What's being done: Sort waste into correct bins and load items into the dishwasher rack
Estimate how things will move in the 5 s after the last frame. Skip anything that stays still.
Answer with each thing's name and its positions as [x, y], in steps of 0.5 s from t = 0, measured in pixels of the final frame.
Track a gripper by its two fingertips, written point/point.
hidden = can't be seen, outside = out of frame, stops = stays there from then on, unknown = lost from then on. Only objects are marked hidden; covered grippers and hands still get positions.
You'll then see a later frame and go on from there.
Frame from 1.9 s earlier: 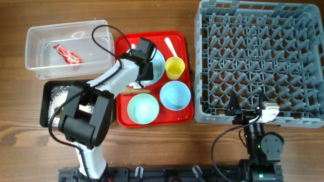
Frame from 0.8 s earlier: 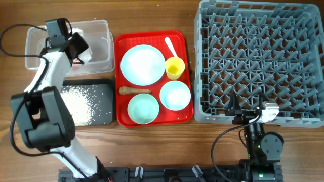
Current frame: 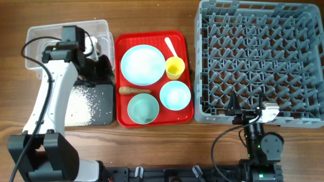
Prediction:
carrot: [134, 90] [134, 90] [134, 90] [134, 90] hidden [134, 94] hidden [136, 93] [94, 92] hidden hidden
robot's left gripper: [113, 75]/[114, 75] [157, 84]/[160, 84] [126, 84]/[132, 80] [121, 96]/[127, 87] [126, 95]/[130, 89] [127, 86]/[129, 83] [125, 96]/[130, 88] [127, 90]/[128, 87] [87, 91]/[88, 86] [72, 105]/[75, 93] [130, 69]/[148, 62]

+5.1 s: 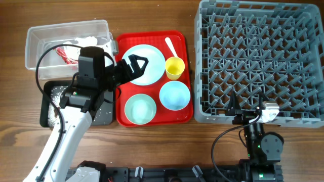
yellow cup: [175, 68] [175, 68] [175, 68] [175, 68] [175, 68] [175, 68] [175, 68] [175, 68] [175, 68] [175, 68] [166, 55]
robot's left gripper: [128, 69]/[147, 61] [123, 71]/[143, 62] [148, 66]/[161, 62] [128, 66]/[141, 56] [110, 80]/[123, 66] [109, 82]/[123, 67] [109, 82]/[123, 67] [130, 65]/[146, 58] [155, 58]/[172, 54] [163, 66]/[173, 65] [159, 61]/[159, 61]
robot's right gripper: [234, 92]/[260, 92] [234, 92]/[260, 92] [227, 93]/[243, 91] [213, 53]/[228, 54] [196, 56]/[204, 55] [201, 60]/[202, 60] [199, 63]/[205, 63] [199, 51]/[223, 50] [205, 63]/[230, 62] [207, 65]/[234, 64] [206, 59]/[234, 57]

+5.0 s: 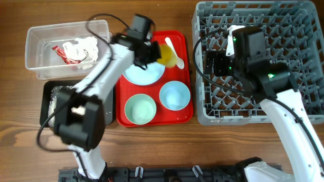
yellow cup: [166, 55] [154, 45] [164, 50] [190, 34] [217, 17] [223, 17] [223, 22] [223, 27] [222, 59] [220, 91] [216, 94]
robot's left gripper: [159, 61]/[159, 61] [147, 46]/[147, 46] [158, 50]/[158, 49] [133, 51]/[137, 49] [143, 58]/[151, 57] stops
robot's right gripper: [206, 59]/[234, 57] [170, 64]/[181, 43] [166, 62]/[169, 48] [207, 35]/[222, 37] [222, 19]/[239, 22] [209, 31]/[224, 33] [211, 30]/[223, 31] [217, 32]/[232, 33] [212, 90]/[227, 91] [214, 92]/[231, 94] [194, 81]/[212, 82]

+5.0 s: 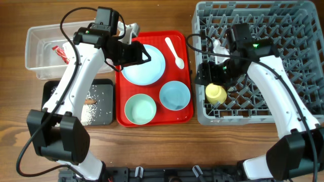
green bowl: [140, 109] [140, 109] [140, 109] [140, 109] [140, 108] [143, 94] [187, 71] [215, 58] [218, 59] stops
light blue bowl: [175, 96] [175, 96] [177, 98] [178, 98] [178, 98] [178, 98] [178, 98] [178, 98] [178, 98] [184, 88] [201, 57]
robot's left gripper: [142, 60]/[150, 59] [82, 65]/[102, 50] [82, 67]/[102, 53] stops
robot's right gripper: [194, 81]/[212, 82] [146, 88]/[163, 82] [150, 90]/[156, 87] [135, 103]/[136, 102] [125, 121]/[131, 115] [130, 99]/[130, 99] [214, 53]/[214, 53] [228, 54]/[229, 56] [202, 56]/[214, 51] [162, 110]/[172, 103] [160, 98]/[160, 98]

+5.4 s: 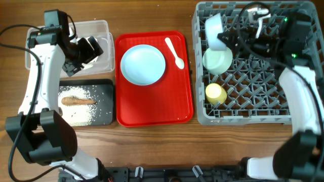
light blue bowl: [216, 32] [215, 29] [212, 28] [224, 35] [237, 42] stops
white spoon: [175, 53] [175, 53] [175, 53] [175, 53] [175, 53] [175, 53] [175, 53] [174, 58] [172, 64] stops
robot's right gripper: [219, 35]/[219, 35] [223, 27]/[223, 27] [214, 21]/[214, 21] [235, 28]/[234, 27] [247, 17]/[245, 18] [163, 19]/[172, 17] [160, 56]/[179, 45] [167, 66]/[180, 60] [167, 66]/[180, 61] [171, 77]/[179, 76] [172, 74]/[178, 73]

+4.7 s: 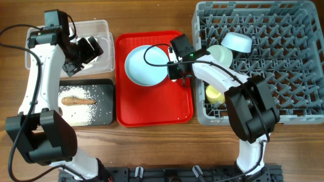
white spoon: [172, 64] [172, 63] hidden [236, 77] [237, 84] [238, 89] [238, 89] [238, 89] hidden [238, 89] [238, 89]
light blue plate: [147, 66] [147, 66] [147, 66] [147, 66] [147, 66] [147, 66] [145, 68] [158, 73] [223, 81] [263, 85] [258, 85]
robot's right gripper: [170, 73]/[178, 72] [173, 74]/[177, 73] [177, 66]/[177, 66] [232, 76]/[232, 76] [238, 78]/[241, 79] [198, 64]/[216, 67] [159, 65]/[171, 64] [167, 71]/[167, 71] [248, 79]/[248, 79] [288, 62]/[288, 61] [253, 65]/[278, 50]

